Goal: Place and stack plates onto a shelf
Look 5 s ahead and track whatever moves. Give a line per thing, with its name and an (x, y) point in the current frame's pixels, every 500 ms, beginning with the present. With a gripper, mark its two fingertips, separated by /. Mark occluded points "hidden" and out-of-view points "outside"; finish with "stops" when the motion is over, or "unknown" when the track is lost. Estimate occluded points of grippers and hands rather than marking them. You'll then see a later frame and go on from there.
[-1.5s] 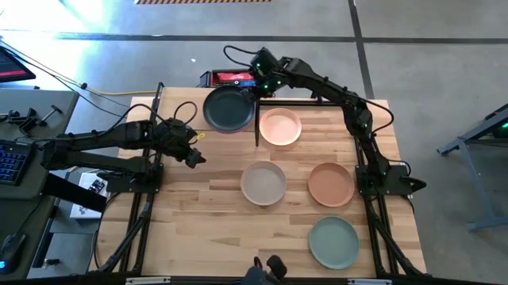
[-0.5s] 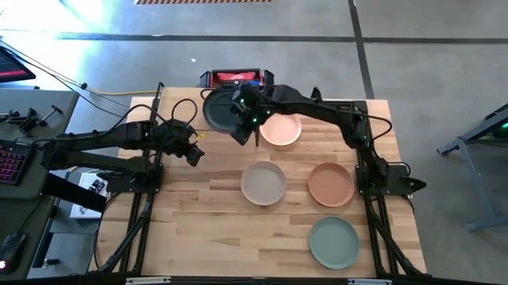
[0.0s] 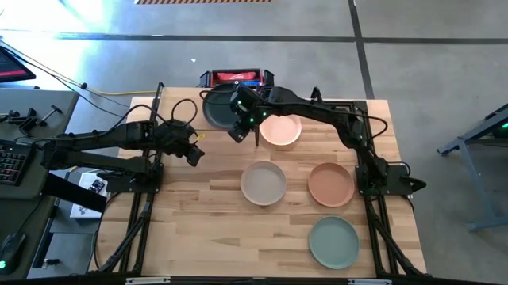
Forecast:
terracotta plate: (331, 184) (331, 184) (331, 184) (331, 184) (331, 184) (331, 184) (331, 185) (332, 185) (333, 188) (325, 185) (301, 180)
robot's left gripper: (200, 151)/(204, 153) (200, 151)/(203, 154) (197, 157)/(200, 159) (195, 162)/(198, 165) stops
robot's right gripper: (236, 132)/(239, 129) (238, 133)/(241, 130) (266, 154)/(269, 150) (279, 176)/(282, 172) (300, 184)/(304, 181) (313, 193)/(317, 191) (311, 196)/(315, 194) (313, 199)/(317, 197) (314, 200)/(315, 200) (311, 194)/(311, 194) (293, 193)/(293, 193)

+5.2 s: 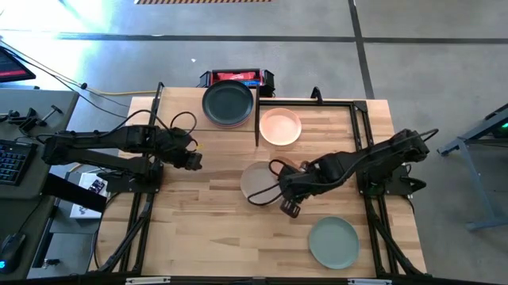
terracotta plate: (291, 177) (284, 180) (277, 184) (271, 187) (267, 186) (264, 185) (265, 182) (265, 180) (265, 181) (262, 179) (249, 158)
robot's left gripper: (197, 166)/(201, 167) (223, 171)/(226, 172) (235, 185)/(239, 184) (237, 187)/(240, 186) (239, 185)/(243, 184) (242, 186)/(246, 184) (245, 185)/(247, 185) (246, 185)/(247, 185) (246, 185)/(246, 185) (244, 185)/(245, 184) (230, 165)/(230, 165)
robot's right gripper: (287, 193)/(287, 193) (286, 199)/(286, 199) (290, 202)/(290, 202) (292, 202)/(292, 202) (291, 201)/(291, 201) (285, 199)/(285, 199) (286, 194)/(286, 194) (286, 194)/(286, 194) (287, 194)/(286, 192) (295, 193)/(292, 187) (294, 191)/(291, 184)

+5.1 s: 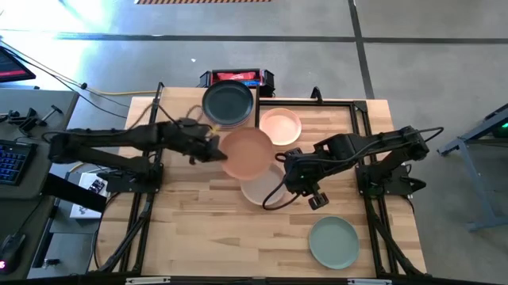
terracotta plate: (247, 154) (217, 102) (192, 92) (175, 99) (175, 103) (178, 104) (180, 104) (181, 108) (182, 111) (182, 105) (181, 104)
robot's left gripper: (226, 159)/(227, 158) (201, 118)/(202, 117) (181, 110)/(182, 109) (166, 117)/(166, 116) (165, 120)/(166, 119) (167, 122)/(169, 120) (169, 123)/(172, 120) (172, 125)/(176, 121) (172, 131)/(176, 127) (168, 124)/(172, 120) (170, 123)/(174, 119)

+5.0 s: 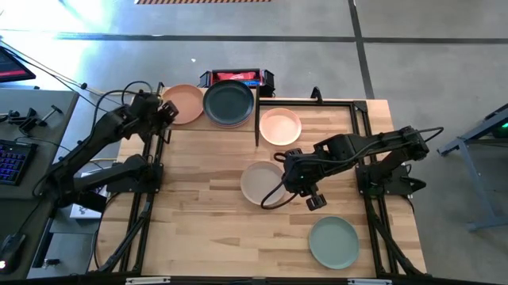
light grey plate: (264, 183) (264, 183) (264, 183) (263, 183) (263, 183) (263, 183) (262, 183) (261, 184) (249, 182) (247, 184) (246, 186)
robot's left gripper: (170, 123)/(174, 119) (183, 128)/(186, 126) (193, 131)/(195, 132) (201, 141)/(204, 144) (204, 145)/(206, 147) (204, 144)/(206, 147) (204, 144)/(206, 147) (204, 144)/(205, 148) (207, 155)/(206, 160) (210, 163)/(207, 169) (216, 180)/(212, 186)
robot's right gripper: (292, 192)/(290, 185) (285, 195)/(282, 189) (276, 202)/(274, 196) (270, 208)/(268, 202) (268, 208)/(267, 202) (263, 208)/(262, 202) (262, 207)/(262, 202) (267, 204)/(267, 204) (257, 200)/(257, 200) (261, 202)/(261, 202) (261, 202)/(261, 202)

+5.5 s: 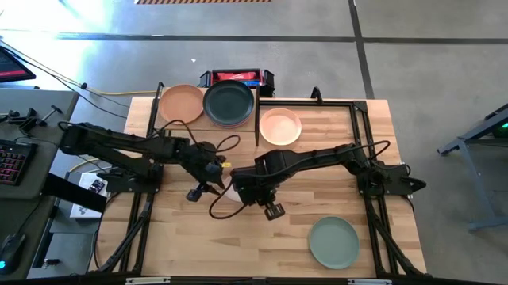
light grey plate: (245, 186) (243, 186) (241, 186) (239, 184) (230, 174) (219, 163) (206, 133) (188, 101) (179, 94) (175, 96) (178, 99)
robot's left gripper: (224, 190)/(220, 196) (226, 193)/(223, 198) (223, 201)/(222, 201) (223, 201)/(223, 201) (214, 192)/(214, 192) (207, 183)/(207, 183) (200, 156)/(200, 156) (185, 125)/(185, 125) (171, 119)/(171, 119) (176, 119)/(176, 119) (180, 119)/(180, 119)
robot's right gripper: (260, 202)/(260, 202) (258, 202)/(258, 202) (258, 202)/(258, 202) (257, 200)/(256, 196) (269, 198)/(268, 192) (269, 197)/(268, 191) (267, 196)/(266, 190) (264, 195)/(263, 188) (261, 195)/(260, 189) stops

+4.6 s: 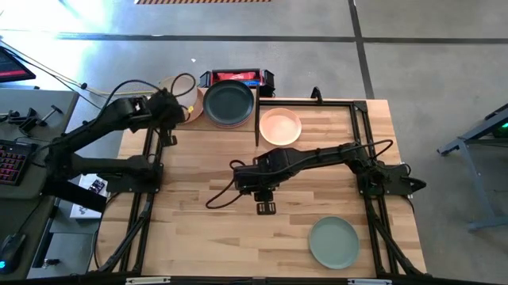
robot's left gripper: (176, 119)/(176, 119) (180, 119)/(180, 119) (183, 120)/(183, 120) (184, 118)/(185, 122) (184, 120)/(185, 126) (183, 113)/(185, 119) (188, 130)/(190, 134) (200, 143)/(200, 148) (204, 153)/(204, 158) stops
robot's right gripper: (258, 196)/(258, 189) (258, 196)/(258, 189) (258, 196)/(258, 189) (258, 196)/(258, 189) (259, 196)/(258, 189) (258, 196)/(258, 189) (267, 191)/(267, 185) (281, 212)/(281, 205) (305, 225)/(304, 218) (323, 231)/(319, 225) (322, 226)/(319, 221)

